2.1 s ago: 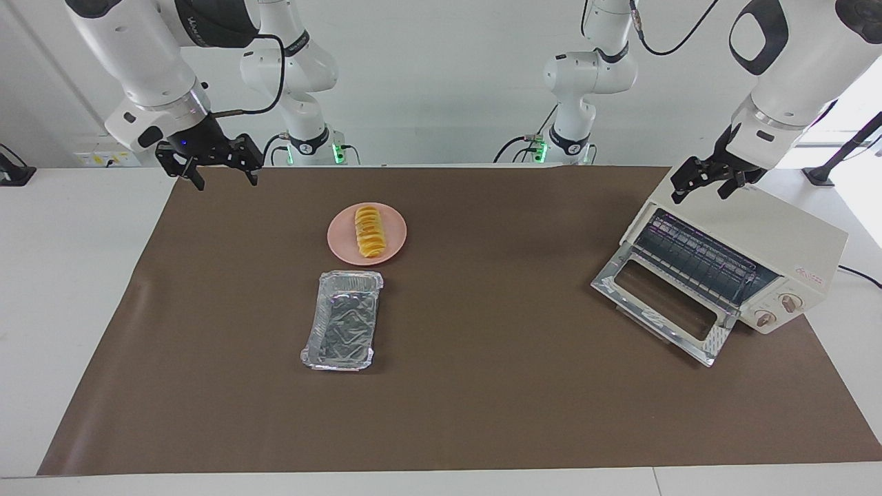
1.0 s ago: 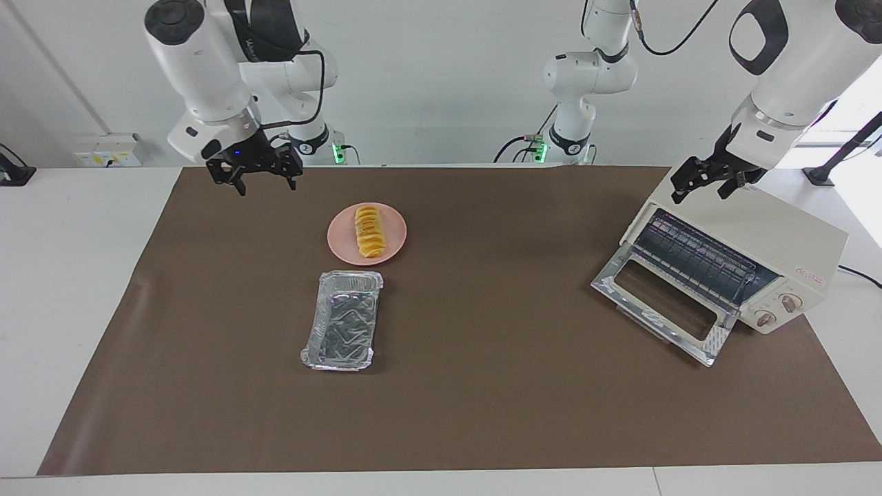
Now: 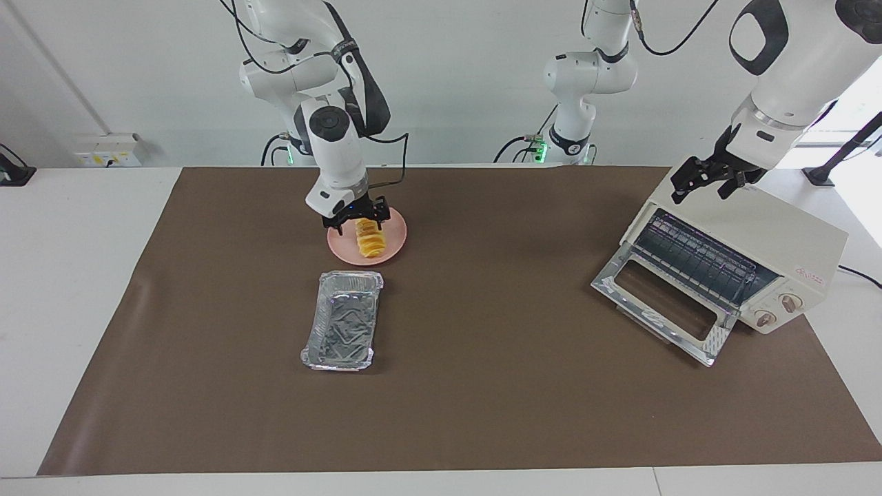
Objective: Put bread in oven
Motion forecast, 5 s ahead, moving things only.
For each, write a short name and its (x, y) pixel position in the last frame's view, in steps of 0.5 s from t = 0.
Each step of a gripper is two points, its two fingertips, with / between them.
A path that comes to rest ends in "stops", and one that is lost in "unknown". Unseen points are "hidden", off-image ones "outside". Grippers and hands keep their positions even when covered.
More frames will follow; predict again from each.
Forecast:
yellow ridged bread: (369, 231) (371, 233) (375, 234) (376, 233) (362, 247) (343, 295) (340, 331) (344, 337) (350, 335) stops
robot's right gripper: (342, 233)/(378, 228) (353, 235)/(387, 229) (366, 238)/(386, 234) (376, 233)/(382, 232) (359, 242)/(366, 241) (344, 297)/(351, 297) (340, 334)/(347, 333) (344, 338)/(350, 337) (326, 329)/(361, 328) (292, 324)/(334, 324) (288, 330)/(328, 328)

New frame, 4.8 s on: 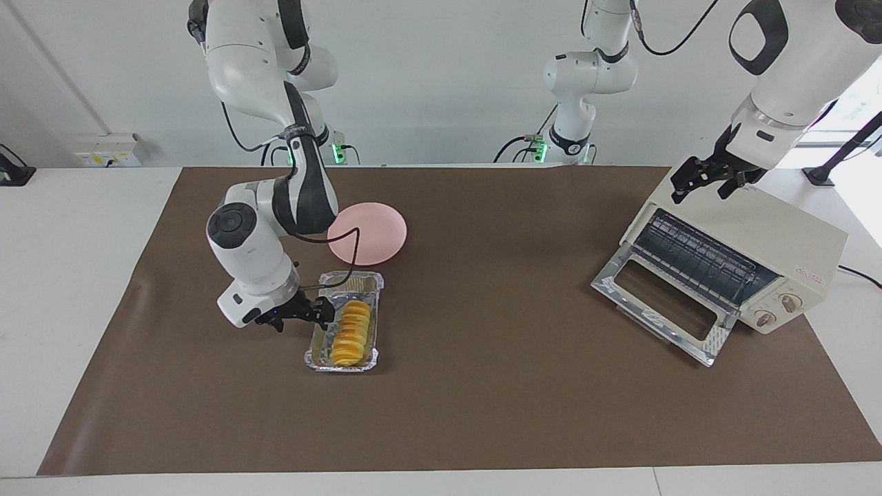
yellow ridged bread: (351, 333) (351, 333) (352, 332) (361, 322) (440, 294) (507, 282) (511, 293) stops
aluminium foil tray: (346, 321) (346, 321) (345, 320) (355, 311) (436, 282) (505, 271) (508, 282) stops
robot's left gripper: (680, 199)/(725, 193) (680, 199)/(725, 193) (680, 199)/(725, 193) (680, 199)/(725, 193) (680, 199)/(725, 193) (680, 199)/(725, 193) (680, 199)/(725, 193) (680, 199)/(725, 193) (676, 199)/(721, 194) (575, 240)/(620, 234) (484, 278)/(525, 275)
robot's right gripper: (283, 328)/(324, 327) (296, 330)/(327, 329) (318, 333)/(319, 333) (320, 323)/(321, 322) (404, 285)/(404, 285) (474, 283)/(475, 283) (478, 294)/(478, 294) (469, 293)/(488, 291) (371, 286)/(414, 287) (238, 254)/(285, 245) (206, 210)/(256, 203)

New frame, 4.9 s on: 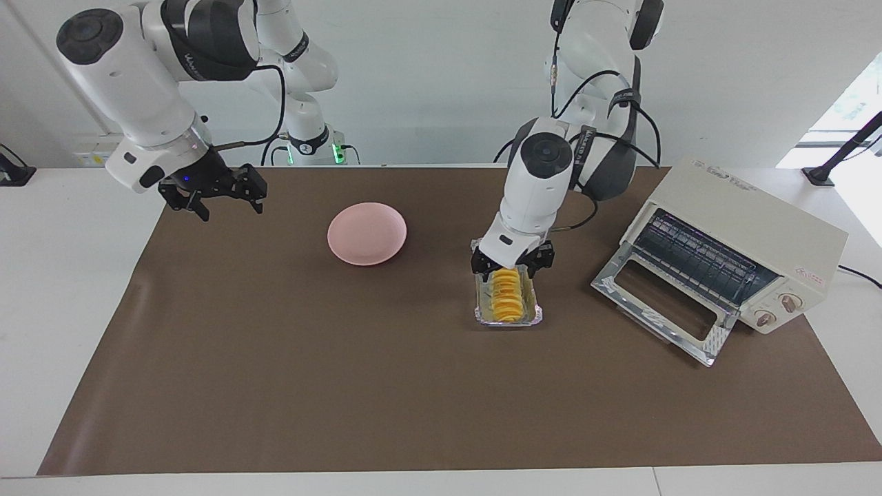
yellow ridged bread: (507, 293) (507, 293) (507, 293) (507, 293) (510, 292) (550, 300) (646, 306) (701, 291) (703, 277) (704, 271) (707, 265)
aluminium foil tray: (504, 282) (504, 282) (504, 282) (504, 282) (508, 281) (546, 290) (639, 295) (693, 282) (696, 273) (697, 267) (701, 262)
robot's left gripper: (489, 279)/(531, 275) (467, 277)/(500, 274) (473, 278)/(494, 275) (474, 274)/(486, 273) (481, 273)/(482, 273) (516, 280)/(517, 280) (608, 293)/(609, 293) (673, 289)/(674, 288) (669, 272)/(669, 272) (664, 260)/(665, 260) (677, 261)/(678, 260)
robot's right gripper: (209, 216)/(258, 209) (206, 195)/(254, 190) (198, 196)/(246, 192) (193, 193)/(243, 189) (195, 192)/(246, 188) stops

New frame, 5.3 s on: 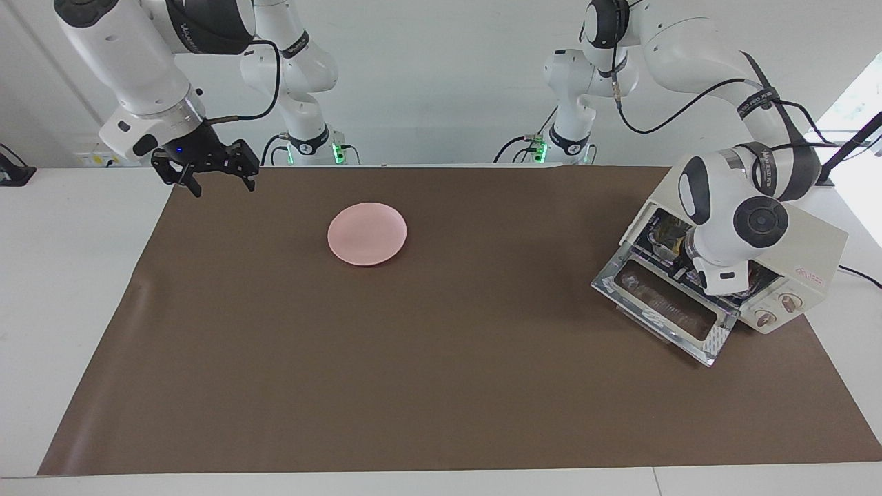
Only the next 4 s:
robot's left gripper: (683, 261)/(684, 260) (683, 261)/(685, 259) (675, 279)/(697, 252) (686, 283)/(718, 257) (693, 236)/(735, 219) (683, 190)/(728, 180) (683, 168)/(728, 162) (681, 170)/(726, 165) (675, 172)/(721, 168)

